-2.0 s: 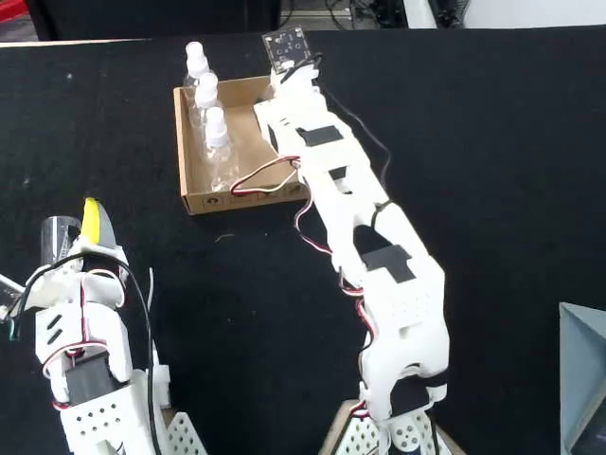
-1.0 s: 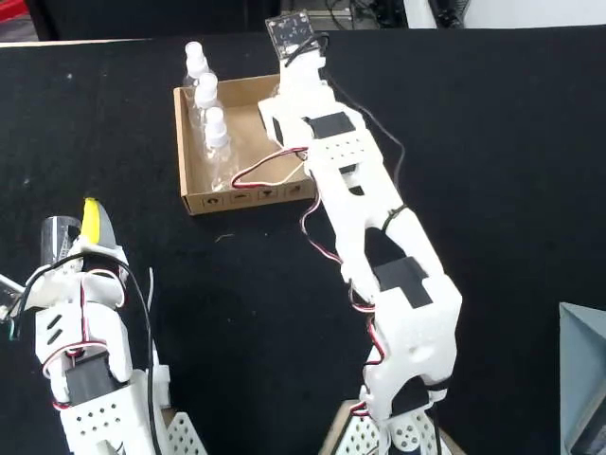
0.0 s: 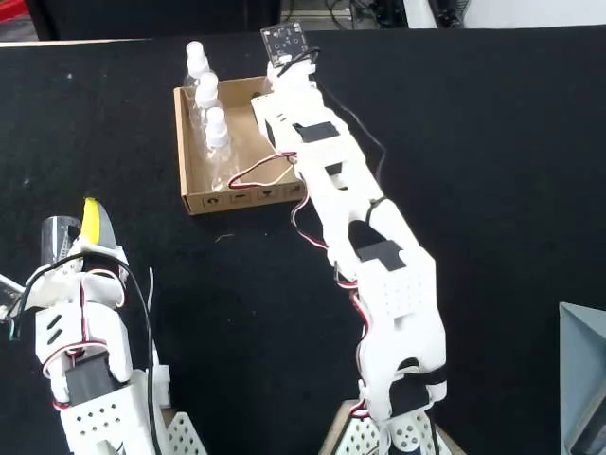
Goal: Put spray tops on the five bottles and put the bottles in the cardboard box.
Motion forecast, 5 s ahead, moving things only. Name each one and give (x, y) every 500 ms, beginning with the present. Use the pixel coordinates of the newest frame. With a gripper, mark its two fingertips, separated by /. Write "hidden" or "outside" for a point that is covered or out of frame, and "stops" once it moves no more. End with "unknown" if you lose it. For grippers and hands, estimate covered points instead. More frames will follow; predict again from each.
left gripper: (91, 199)/(81, 221) (91, 199)/(81, 221) (91, 199)/(81, 221) (91, 199)/(81, 221) (91, 199)/(81, 221) (91, 199)/(81, 221) (96, 200)/(68, 225) (102, 208)/(69, 227) (105, 212)/(70, 229) (111, 230)/(71, 239) (100, 240)/(57, 246)
right gripper: (256, 94)/(300, 82) (258, 97)/(299, 84) (264, 105)/(301, 93) (270, 114)/(302, 103) (277, 116)/(307, 106) (285, 112)/(316, 101) (279, 122)/(314, 110) (274, 187)/(308, 168) (270, 206)/(309, 187) stops

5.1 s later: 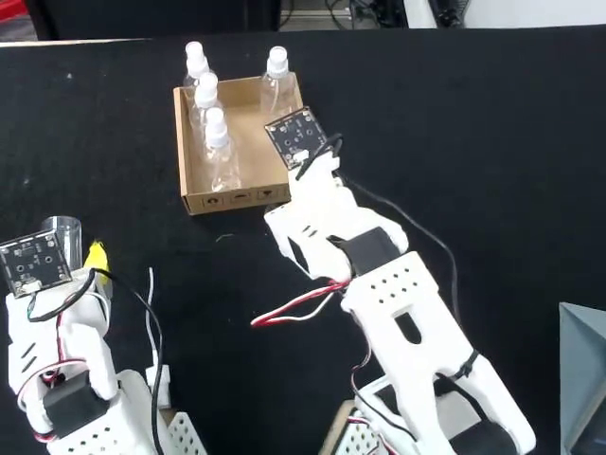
clear uncapped plastic bottle: (62, 267) (62, 267) (62, 267) (62, 267) (62, 267) (68, 267) (78, 267) (98, 269) (140, 276) (193, 280) (217, 284)
left gripper: (98, 242)/(54, 247) (100, 248)/(45, 252) (97, 246)/(34, 246) (94, 249)/(37, 252) (92, 253)/(40, 257) (96, 258)/(50, 254) (105, 264)/(64, 247) (121, 280)/(92, 247) (156, 300)/(146, 256) (207, 307)/(207, 262) (234, 311)/(235, 267)
right gripper: (269, 206)/(309, 188) (268, 205)/(309, 188) (268, 205)/(309, 188) (268, 205)/(308, 188) (268, 205)/(308, 188) (268, 205)/(307, 188) (268, 205)/(307, 188) (282, 200)/(322, 184) (310, 188)/(354, 174) (329, 177)/(376, 167) (333, 174)/(381, 166)

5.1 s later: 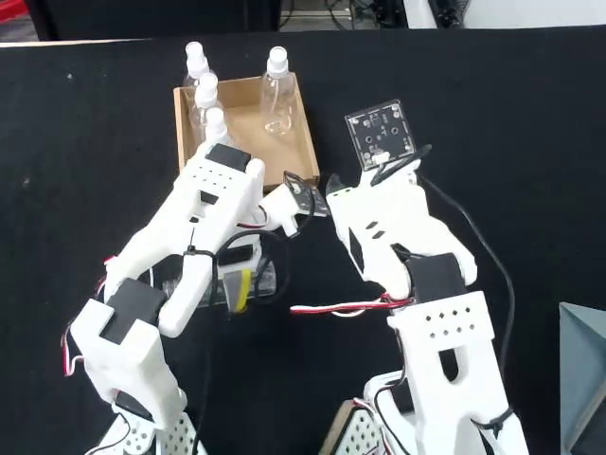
clear uncapped plastic bottle: (221, 285) (211, 331) (209, 309) stops
left gripper: (238, 312)/(239, 267) (241, 315)/(243, 265) (228, 297)/(223, 247) (212, 265)/(188, 222) (180, 238)/(145, 204) (144, 236)/(105, 208) (128, 251)/(87, 225) (105, 262)/(65, 238) (77, 272)/(39, 247) (50, 281)/(13, 256) (47, 285)/(10, 261)
right gripper: (333, 173)/(381, 166) (334, 173)/(381, 166) (338, 166)/(390, 158) (335, 167)/(388, 160) (314, 180)/(365, 168) (274, 219)/(315, 196) (241, 269)/(265, 237) (219, 298)/(236, 260) (205, 312)/(220, 271) (191, 326)/(204, 282) (190, 331)/(201, 286)

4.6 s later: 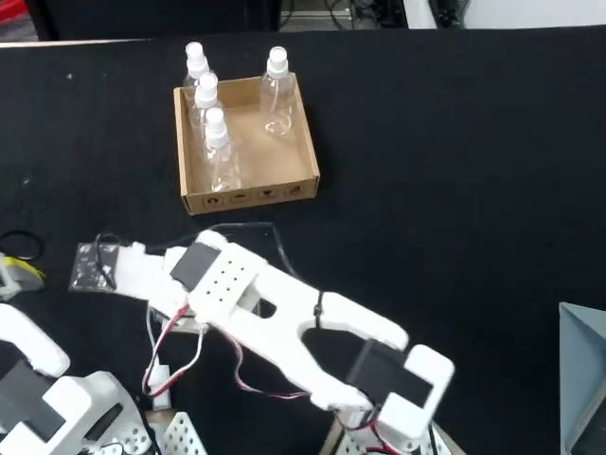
clear uncapped plastic bottle: (209, 309) (209, 309) (209, 309) (209, 309) (209, 309) (209, 309) (209, 309) (209, 309) (210, 308) (210, 306) (215, 291)
left gripper: (44, 282)/(8, 258) (48, 286)/(10, 262) (51, 289)/(13, 265) (53, 291)/(15, 266) stops
right gripper: (188, 329)/(201, 284) (191, 331)/(202, 286) (193, 334)/(203, 287) (194, 333)/(203, 287) (194, 333)/(204, 286) (196, 332)/(205, 286) (200, 331)/(207, 287) (203, 329)/(209, 289) (204, 328)/(211, 288) (202, 326)/(211, 287) (204, 308)/(219, 270)

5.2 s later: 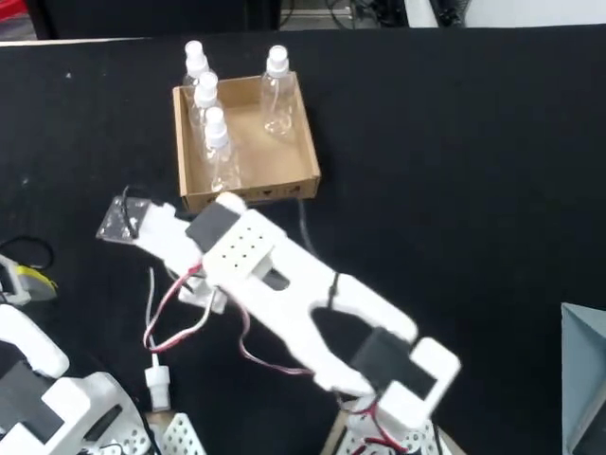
clear uncapped plastic bottle: (219, 282) (259, 282) (292, 255) (298, 250) stops
white spray top with tube: (155, 349) (155, 349) (155, 349) (155, 349) (151, 350) (147, 351) (134, 351) (124, 354) stops
left gripper: (57, 293)/(19, 268) (91, 288)/(50, 264) (141, 302)/(97, 278) (161, 310)/(114, 299) (155, 308)/(110, 317) (144, 305)/(107, 324) (105, 305)/(81, 318) (70, 305)/(57, 311) (66, 276)/(53, 283) (71, 263)/(49, 265) (82, 275)/(44, 264)
right gripper: (206, 299)/(224, 262) (240, 293)/(268, 261) (272, 262)/(305, 239) (278, 256)/(312, 234) stops

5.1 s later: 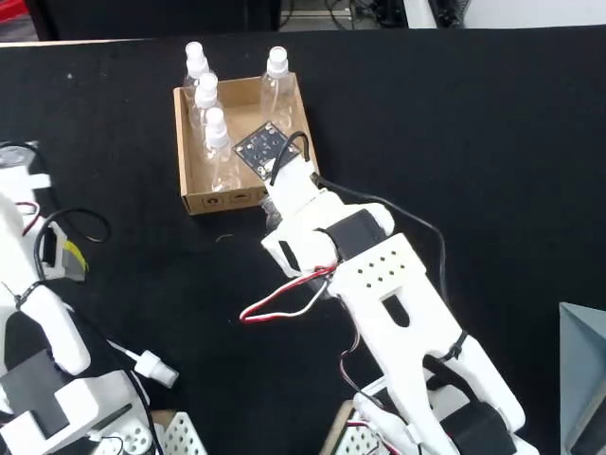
clear uncapped plastic bottle: (298, 250) (310, 242) (310, 242) (310, 242) (310, 242) (310, 242) (310, 242) (310, 242) (310, 242) (310, 242) (312, 236)
white spray top with tube: (126, 351) (126, 351) (126, 351) (126, 351) (126, 351) (127, 349) (125, 350) (120, 353) (116, 350) (107, 343) (102, 327)
left gripper: (85, 278)/(44, 264) (99, 300)/(62, 283) (127, 349)/(95, 338) (136, 360)/(112, 353) (151, 369)/(137, 359) (160, 367)/(150, 350) (161, 363)/(155, 344) (156, 356)/(154, 339) (157, 353)/(154, 335) (159, 345)/(154, 324) (153, 318)/(143, 302)
right gripper: (278, 256)/(312, 234) (289, 246)/(325, 227) (289, 246)/(325, 227) (289, 246)/(325, 227) (289, 246)/(325, 227) (289, 246)/(325, 227) (289, 246)/(325, 227) (289, 246)/(325, 227) (289, 246)/(325, 227) (289, 246)/(325, 227) (291, 241)/(327, 221)

